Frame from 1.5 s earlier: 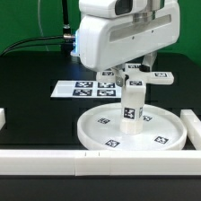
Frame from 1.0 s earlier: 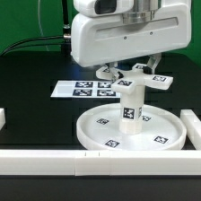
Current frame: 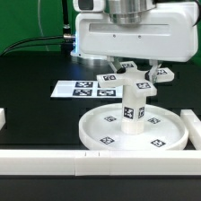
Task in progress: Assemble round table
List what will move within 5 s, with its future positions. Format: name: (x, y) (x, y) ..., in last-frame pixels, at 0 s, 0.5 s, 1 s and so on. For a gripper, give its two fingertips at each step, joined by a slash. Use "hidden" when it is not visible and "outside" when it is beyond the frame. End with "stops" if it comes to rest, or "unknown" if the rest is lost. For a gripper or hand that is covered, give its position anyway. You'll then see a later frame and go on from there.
gripper: (124, 80)/(148, 82) (129, 79)/(143, 83) (135, 78)/(136, 84) (135, 74)/(134, 82) (136, 62)/(136, 69) (133, 64)/(158, 70) (127, 68)/(162, 69) (130, 68)/(169, 65) (129, 72)/(160, 64) (133, 74)/(152, 64) (138, 76)/(144, 64)

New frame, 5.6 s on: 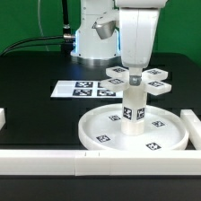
white cross-shaped table base: (136, 80) (135, 79) (134, 79) (133, 79) (131, 78) (130, 78) (132, 78) (134, 79) (135, 79) (134, 80) (132, 81)
white cylindrical table leg: (134, 107) (133, 107) (133, 106) (132, 106) (129, 105) (128, 105) (129, 105) (132, 106) (134, 107) (133, 108) (132, 108)
white round tabletop: (133, 131) (133, 130) (132, 129) (132, 128) (128, 128) (128, 128) (129, 128) (132, 129) (134, 129) (133, 131) (133, 131)
gripper: (136, 82)/(137, 69) (135, 87)/(136, 73) (133, 88)/(134, 77) (130, 87)/(136, 77) (122, 86)/(138, 78) (118, 84)/(141, 79) (117, 83)/(143, 81) (120, 82)/(144, 83) (127, 82)/(145, 85) (128, 81)/(138, 86) (137, 82)/(131, 87)

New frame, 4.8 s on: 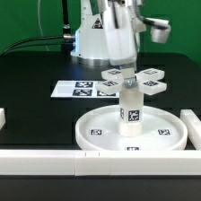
gripper: (132, 82)/(132, 87) (139, 81)/(129, 86) (137, 61)/(129, 65) (132, 62)/(145, 63) (131, 64)/(160, 62) (126, 66)/(165, 62) (122, 67)/(161, 62) (126, 70)/(156, 65) (130, 73)/(150, 67) (130, 78)/(140, 71) (128, 84)/(139, 76)

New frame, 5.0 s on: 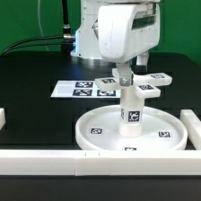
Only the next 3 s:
gripper: (128, 84)/(139, 76) (126, 89)/(137, 80) (127, 87)/(136, 81) (122, 86)/(139, 81) (122, 86)/(144, 83) (121, 83)/(147, 83) (123, 83)/(150, 85)

